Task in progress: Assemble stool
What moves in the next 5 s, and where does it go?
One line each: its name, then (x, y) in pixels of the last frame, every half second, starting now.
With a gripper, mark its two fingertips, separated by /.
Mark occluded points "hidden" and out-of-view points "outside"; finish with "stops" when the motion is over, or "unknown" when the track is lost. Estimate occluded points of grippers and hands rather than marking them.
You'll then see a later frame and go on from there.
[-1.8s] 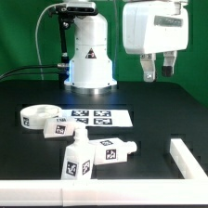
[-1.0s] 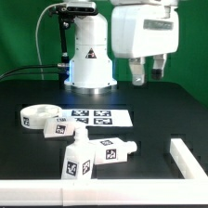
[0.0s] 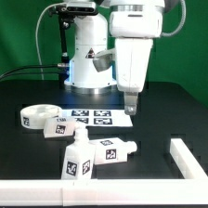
white stool leg: (111, 151) (111, 151) (111, 151) (111, 151) (122, 135) (124, 126) (125, 120) (128, 122) (130, 125) (127, 129) (127, 129)
gripper: (130, 113)/(132, 104) (125, 130)/(125, 120) (112, 154)/(112, 140) (110, 158)/(110, 143) (123, 137)/(122, 131) (122, 125)/(121, 120) (130, 122)/(121, 117) (141, 121)/(128, 118) (138, 126)/(124, 125) (140, 126)/(115, 123) (128, 107)/(99, 102)

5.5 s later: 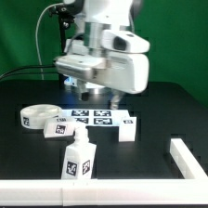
round white stool seat: (41, 117) (41, 117) (41, 117) (41, 117) (41, 117) (41, 117) (41, 117) (41, 117) (66, 112) (90, 108) (107, 112)
gripper: (105, 108)/(82, 101) (88, 109)/(73, 99) (44, 107)/(48, 98) (39, 108)/(51, 99) (16, 116)/(40, 107) (12, 123)/(34, 112) (12, 129)/(33, 117) (19, 125)/(27, 121) (30, 107)/(30, 106) (77, 107)/(78, 107) (77, 108)/(78, 108)

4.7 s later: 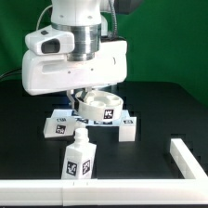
round white stool seat: (99, 106) (113, 116) (126, 126) (150, 149) (156, 153) (157, 168) stops
gripper: (76, 107)/(77, 107) (86, 116)/(88, 115) (95, 122)/(96, 122) (124, 145)/(125, 145) (127, 150)/(129, 150) (128, 165)/(129, 165) (116, 160)/(140, 163) (114, 129)/(150, 131) (115, 125)/(150, 125) (115, 123)/(148, 123) (120, 121)/(151, 119)

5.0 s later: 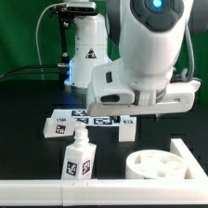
white stool leg: (127, 129) (127, 129) (127, 129) hidden hidden (137, 114) (149, 93) (153, 103) (151, 111) (151, 121) (145, 129)
gripper: (120, 121)/(151, 119) (117, 125)/(147, 123) (111, 126)/(140, 128) (112, 128)/(141, 131) (119, 128)/(134, 130) (129, 116)/(144, 117) (142, 95)/(160, 94) (151, 102)/(171, 100) (154, 103)/(175, 101) (140, 120)/(161, 119) (119, 128)/(141, 126)

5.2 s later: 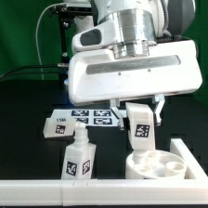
white stool leg: (140, 131) (136, 137) (140, 141) (141, 144) (138, 148) (137, 149) (139, 149) (143, 148) (142, 149) stops
gripper: (129, 129)/(150, 126) (124, 135)/(144, 133) (133, 138)/(153, 136) (129, 145)/(150, 143) (126, 146)/(151, 143) (120, 144)/(162, 139) (124, 133)/(165, 127) (129, 134)/(169, 125) (128, 145)/(155, 132) (134, 145)/(146, 131) (149, 152)/(140, 138)

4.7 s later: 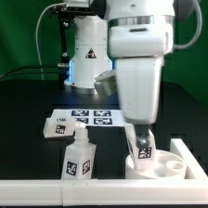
white stool leg: (141, 150) (141, 150) (141, 149) (144, 150) (156, 150) (165, 150) (170, 150) stops
round white stool seat: (156, 169) (156, 169) (133, 169) (135, 169) (148, 169) (155, 168) stops
gripper: (144, 145)/(144, 132) (146, 152)/(137, 138) (142, 149)/(142, 142) (140, 151)/(152, 144) (147, 150)/(166, 145) (156, 149)/(179, 148) (152, 149)/(183, 147) (158, 136)/(197, 127) (168, 138)/(191, 126) (181, 136)/(182, 125) (189, 140)/(167, 130)

